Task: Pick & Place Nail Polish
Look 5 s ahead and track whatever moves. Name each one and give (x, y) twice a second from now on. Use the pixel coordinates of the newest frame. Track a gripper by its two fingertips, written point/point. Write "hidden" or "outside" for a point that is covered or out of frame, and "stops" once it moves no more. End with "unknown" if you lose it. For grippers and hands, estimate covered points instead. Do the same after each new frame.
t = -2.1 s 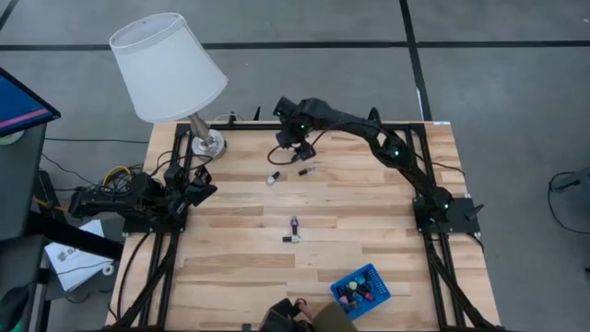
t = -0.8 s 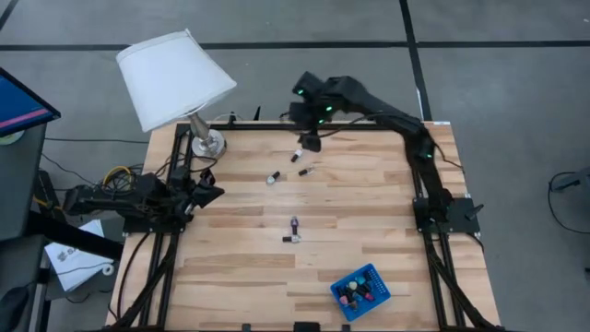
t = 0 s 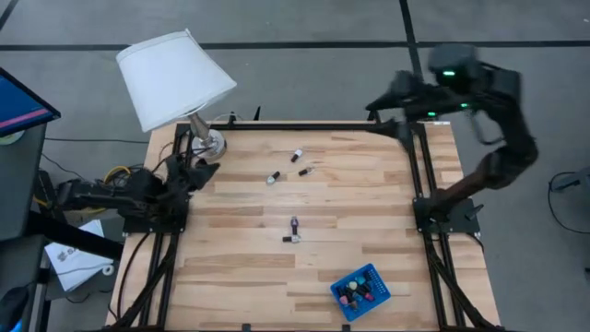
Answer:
robot's left gripper: (222, 165)/(222, 165) (277, 163)/(278, 166) (280, 157)/(287, 165) (291, 155)/(298, 163) (289, 154)/(297, 161) (290, 155)/(298, 163) (290, 156)/(295, 161) (291, 157)/(293, 159) (293, 160)/(295, 162) (293, 161)/(295, 163) (289, 147)/(291, 149)
robot's right gripper: (363, 131)/(364, 112) (397, 140)/(399, 122) (400, 150)/(401, 134) (400, 159)/(400, 144) (406, 162)/(404, 149) (407, 161)/(405, 148) (407, 160)/(405, 148) (407, 160)/(405, 148) (407, 160)/(405, 148) (407, 161)/(405, 149) (384, 166)/(384, 155)

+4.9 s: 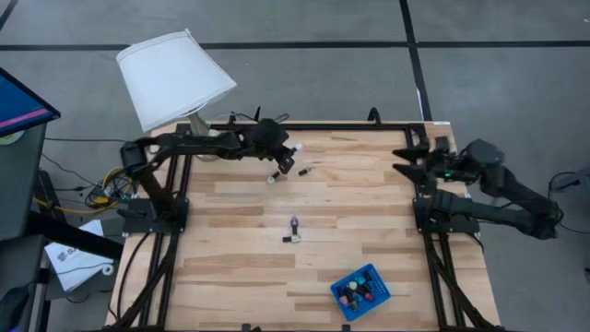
pale lavender nail polish bottle: (295, 149) (286, 130) (255, 116) (216, 112) (188, 125) (179, 136) (177, 135) (176, 135) (176, 136) (237, 148) (271, 122)
robot's left gripper: (290, 151)/(292, 152) (281, 135)/(282, 137) (254, 124)/(253, 127) (223, 119)/(220, 123) (200, 133)/(195, 138) (193, 144)/(188, 148) (191, 143)/(186, 148) (190, 143)/(185, 147) (190, 144)/(185, 149) (244, 151)/(242, 156) (272, 120)/(274, 124)
robot's right gripper: (391, 165)/(391, 153) (374, 171)/(374, 160) (368, 175)/(368, 166) (366, 177)/(366, 169) (363, 183)/(365, 175) (363, 183)/(365, 175) (374, 186)/(373, 184) (371, 179)/(371, 179) stops

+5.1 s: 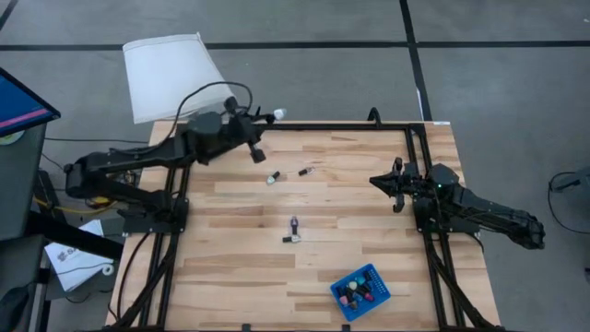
pale lavender nail polish bottle: (276, 115) (279, 121) (288, 149) (298, 193) (335, 217) (349, 253) (360, 275) (355, 286) (352, 290) stops
robot's left gripper: (271, 117)/(273, 120) (273, 122)/(275, 126) (284, 152)/(285, 156) (293, 193)/(294, 197) (329, 217)/(329, 221) (343, 253)/(343, 257) (353, 274)/(353, 278) (348, 285)/(348, 289) (344, 288)/(344, 292) stops

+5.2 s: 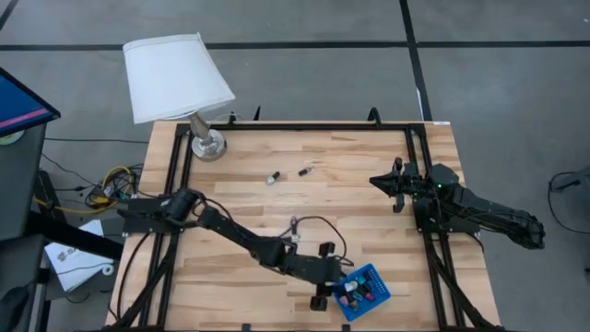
robot's left gripper: (347, 276)/(346, 287) (324, 198)/(328, 209) (279, 163)/(285, 170) (267, 160)/(276, 171) (272, 168)/(282, 180) (268, 171)/(279, 181) (264, 176)/(274, 186) (266, 176)/(276, 184) (266, 178)/(274, 185) (267, 180)/(272, 184) (273, 180)/(277, 184)

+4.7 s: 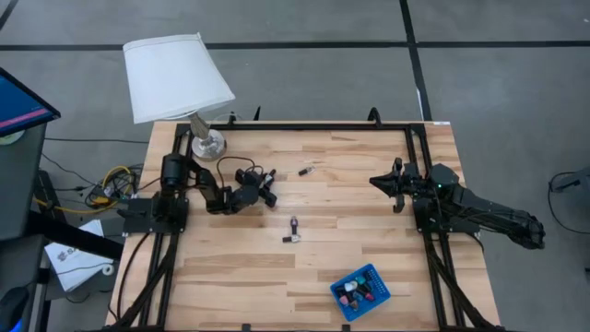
pale green nail polish bottle: (269, 176) (281, 181) (265, 181) (250, 146) (249, 133) (241, 137) (188, 157) (84, 188) (71, 217) (185, 208) (235, 169)
robot's left gripper: (267, 181)/(272, 184) (283, 182)/(286, 186) (266, 180)/(267, 188) (248, 139)/(255, 146) (249, 126)/(256, 133) (242, 130)/(251, 138) (195, 147)/(202, 161) (69, 191)/(61, 206) (61, 211)/(56, 227) (204, 200)/(201, 214) (233, 161)/(238, 170)

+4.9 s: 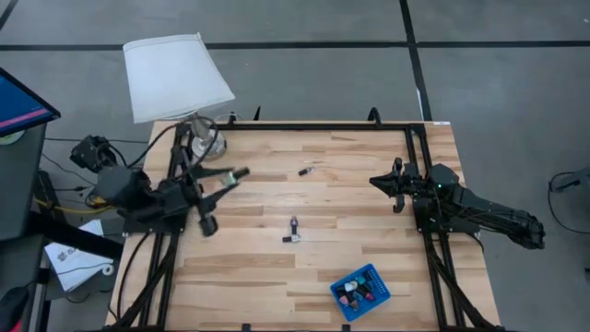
pale green nail polish bottle: (234, 177) (237, 137) (254, 137) (264, 142) (209, 214) (87, 263) (129, 217) (226, 160) (320, 154) (343, 243) (354, 285)
robot's left gripper: (234, 170)/(238, 180) (236, 129)/(241, 137) (265, 120)/(263, 119) (264, 146)/(268, 139) (200, 219)/(214, 212) (75, 267)/(93, 271) (89, 261)/(108, 268) (242, 107)/(247, 121) (332, 153)/(330, 162) (345, 237)/(341, 246) (353, 278)/(350, 286)

